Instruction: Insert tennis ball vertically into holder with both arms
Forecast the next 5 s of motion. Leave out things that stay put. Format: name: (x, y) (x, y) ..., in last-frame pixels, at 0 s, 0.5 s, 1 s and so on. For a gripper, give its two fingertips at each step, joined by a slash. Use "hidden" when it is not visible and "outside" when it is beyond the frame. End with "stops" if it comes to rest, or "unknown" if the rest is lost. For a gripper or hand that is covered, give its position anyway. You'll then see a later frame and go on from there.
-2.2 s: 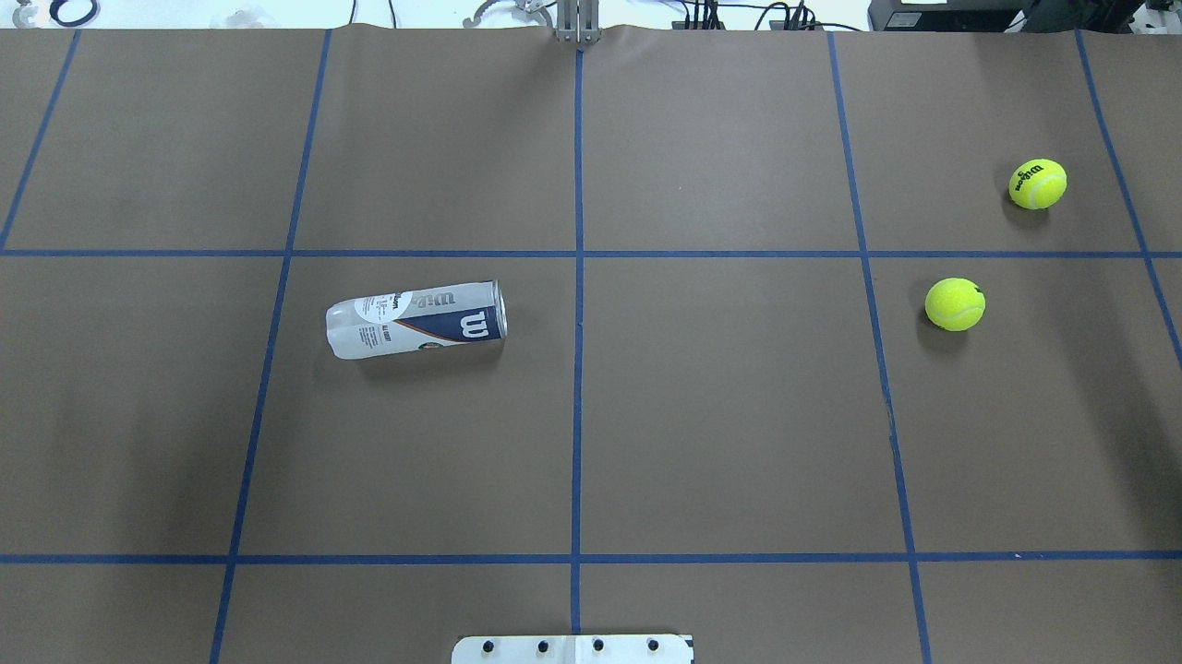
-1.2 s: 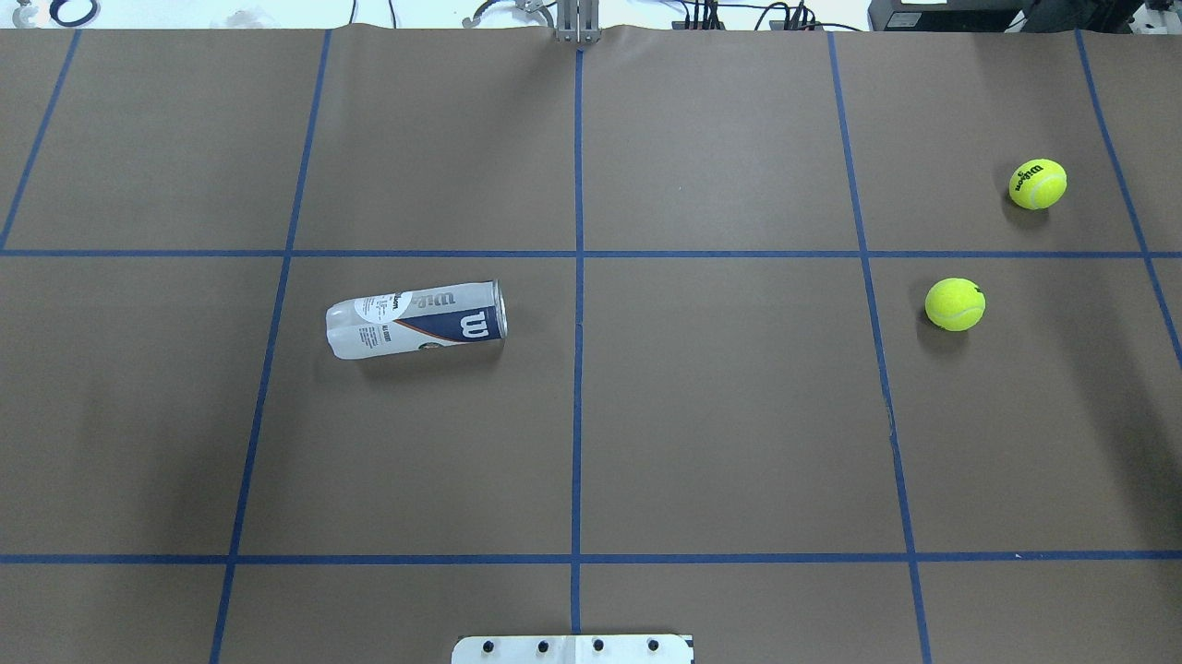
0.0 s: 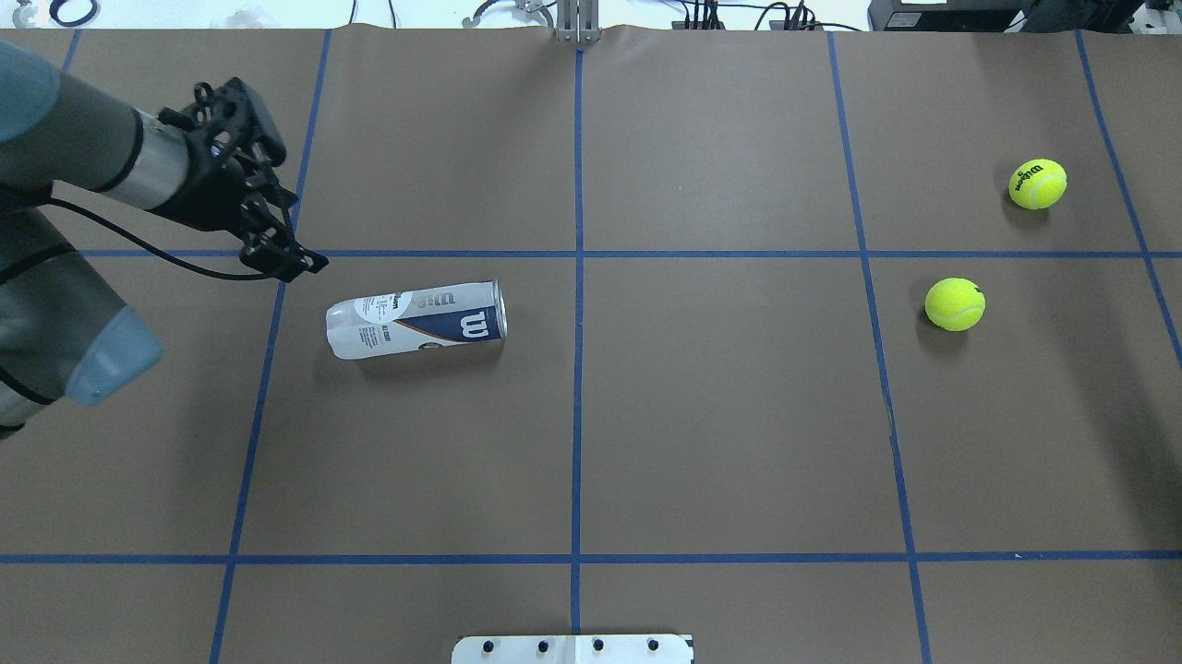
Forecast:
Wilson tennis ball can: (417, 321) (417, 321) (417, 321) (417, 321) (417, 321) (417, 321) (415, 324) (414, 327) (414, 328) (417, 327) (462, 285)
robot's left gripper: (297, 209)/(323, 268) (429, 247)/(445, 313) (517, 256)/(525, 325) (518, 259)/(520, 327) (507, 267)/(517, 333) (499, 273)/(509, 337) (490, 280)/(500, 343) (491, 285)/(501, 348) (494, 287)/(503, 347) (500, 288)/(508, 342) (533, 232)/(549, 290)

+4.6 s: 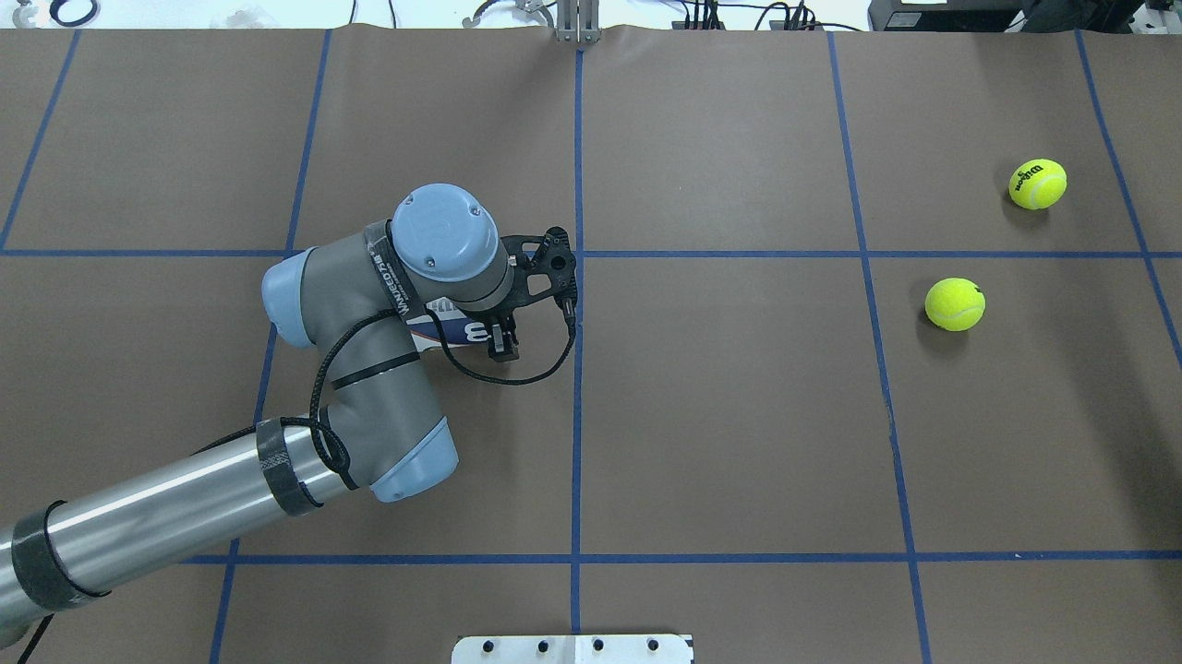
Wilson tennis ball can: (417, 326) (468, 280) (525, 236) (583, 193) (582, 215) (578, 238) (577, 254) stops
robot's left gripper: (502, 286)/(510, 340) (537, 222)/(554, 280) (570, 155)/(602, 214) (593, 108)/(641, 158) (571, 154)/(620, 195) (557, 179)/(603, 220) (558, 188)/(604, 229) (560, 195)/(606, 237) stops
robot's right gripper: outside outside outside outside outside (1124, 281)/outside (1057, 284)/(1126, 285) (998, 293)/(1068, 295) (963, 294)/(1031, 295) (937, 301)/(1004, 300) (928, 312)/(994, 309)

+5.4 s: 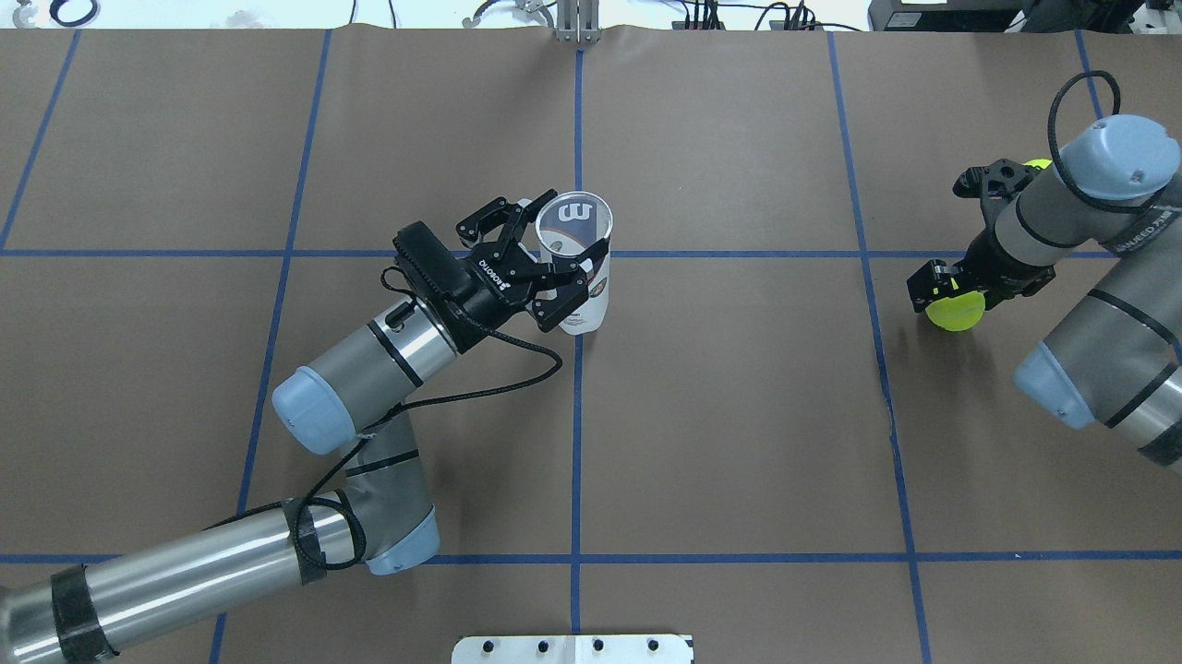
Wilson tennis ball can: (576, 262) (573, 266) (569, 277) (571, 282) (578, 296) (580, 299) stops
yellow tennis ball: (955, 304) (941, 299) (892, 269) (826, 236) (747, 212) (639, 202) (575, 221) (567, 238) (569, 242) (576, 272) (593, 332)
robot's left gripper: (559, 197)/(604, 241) (553, 203)/(598, 246) (551, 212)/(595, 256) (552, 220)/(596, 264) (560, 233)/(603, 277) (561, 237)/(605, 282) stops
robot's right gripper: (917, 308)/(981, 306) (919, 307)/(965, 305) (866, 270)/(914, 275) (799, 232)/(850, 245) (721, 203)/(774, 227) (610, 190)/(664, 221) (543, 208)/(599, 241) (537, 225)/(594, 256) (539, 227)/(596, 259) (531, 221)/(609, 264) (590, 224)/(668, 267)

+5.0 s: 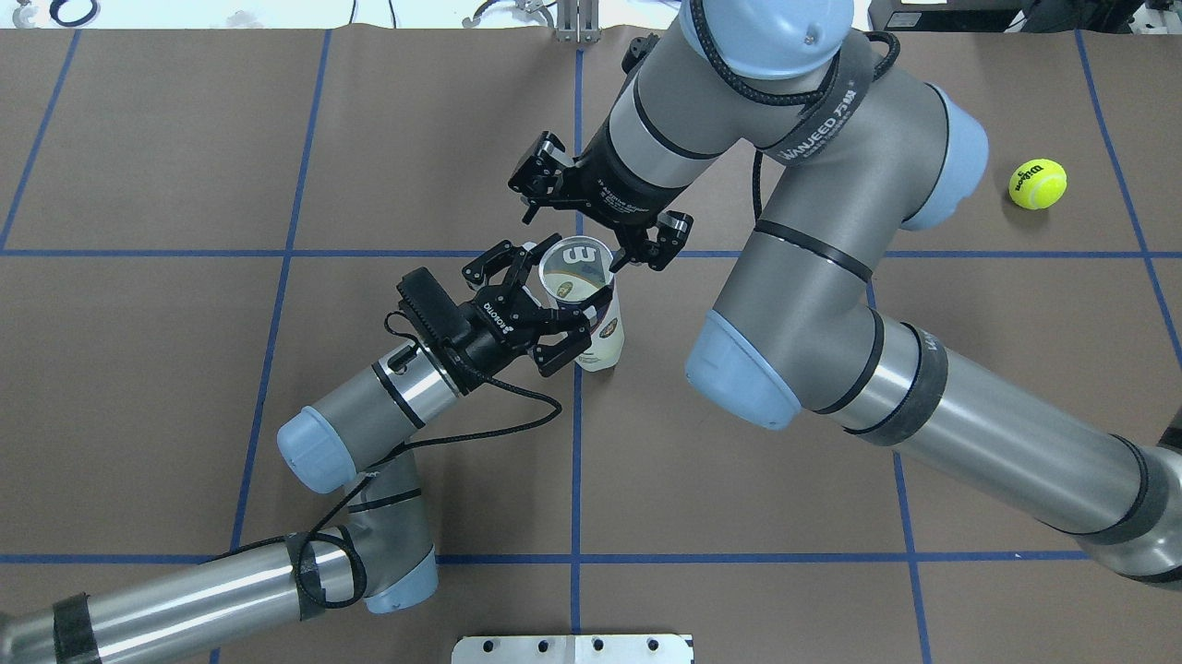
yellow tennis ball with logo: (1038, 183) (1038, 183) (1038, 183) (1038, 183) (1038, 183) (1038, 183) (1038, 184) (1037, 183) (995, 170) (855, 174) (698, 217)
robot's left gripper: (564, 240)/(609, 288) (566, 244)/(612, 293) (570, 250)/(617, 299) (576, 250)/(623, 301) stops
robot's right gripper: (579, 224)/(657, 268) (791, 184)/(865, 217) (945, 166)/(1018, 181) (1029, 155)/(1101, 162) (1031, 152)/(1098, 159) (1012, 165)/(1078, 172) (1001, 179)/(1063, 187) (1010, 186)/(1055, 192) (975, 145)/(1022, 155) (816, 168)/(864, 197) (660, 203)/(710, 241)

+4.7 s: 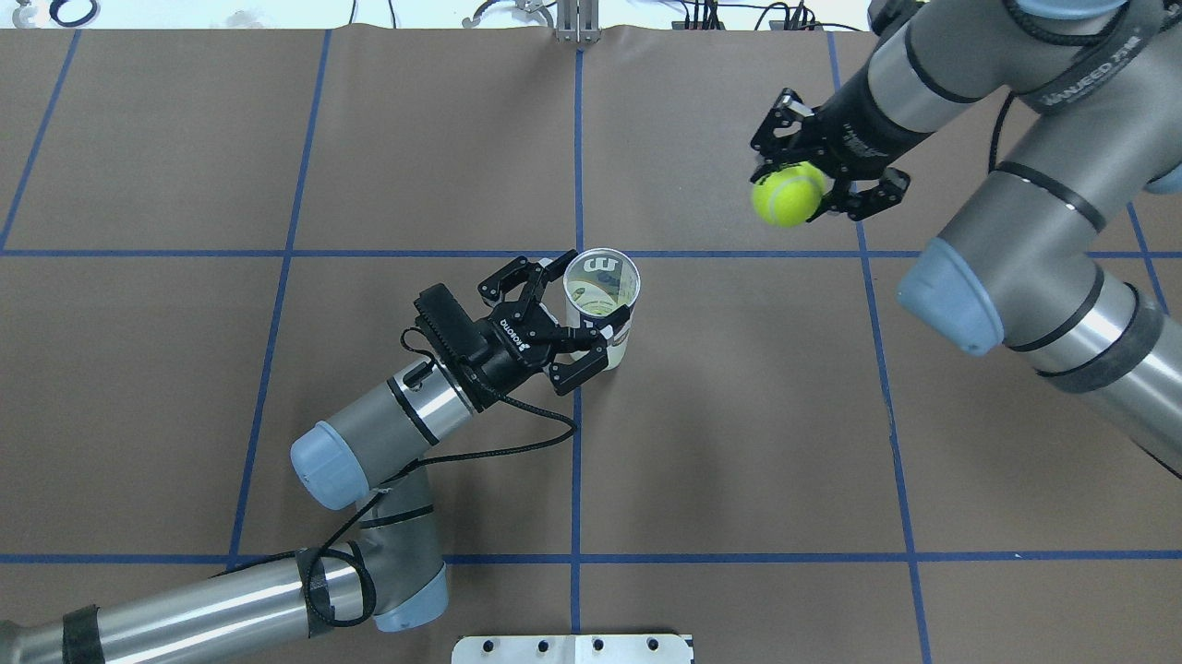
yellow tennis ball with logo: (787, 194) (659, 230) (614, 261) (604, 274) (601, 293) (598, 306) stops
robot's left gripper: (580, 256)/(627, 307) (582, 255)/(629, 305) (582, 253)/(629, 303) (583, 254)/(628, 302) (582, 253)/(627, 301) (581, 252)/(627, 301) (569, 243)/(622, 300) (463, 242)/(514, 300) (337, 164)/(401, 204) (261, 114)/(334, 141) (183, 98)/(255, 124)
robot's right gripper: (743, 184)/(791, 219) (627, 213)/(677, 252) (586, 244)/(638, 281) (578, 256)/(630, 291) (567, 247)/(641, 296) (640, 213)/(712, 265) (768, 204)/(841, 245) (903, 213)/(981, 234) (1002, 212)/(1085, 219) (1064, 201)/(1149, 203) (1113, 196)/outside

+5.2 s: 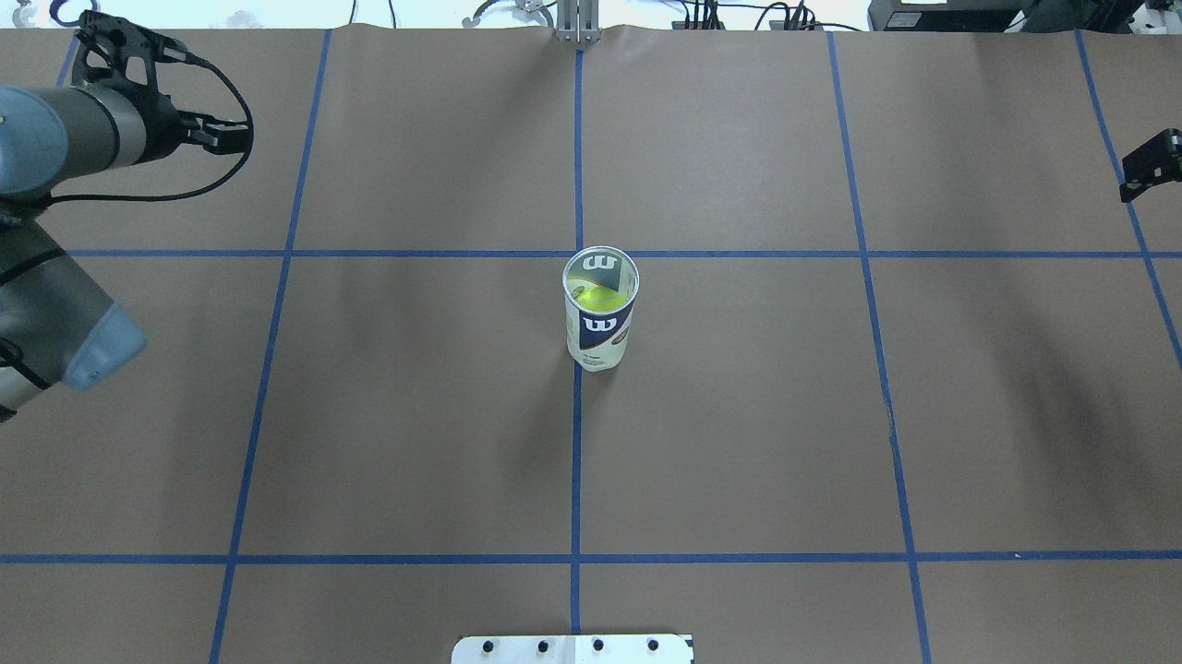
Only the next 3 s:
robot's left gripper: (145, 113)/(218, 136) (35, 116)/(111, 145) outside outside outside outside outside
robot's right gripper: (1149, 200)/outside outside outside outside outside outside outside

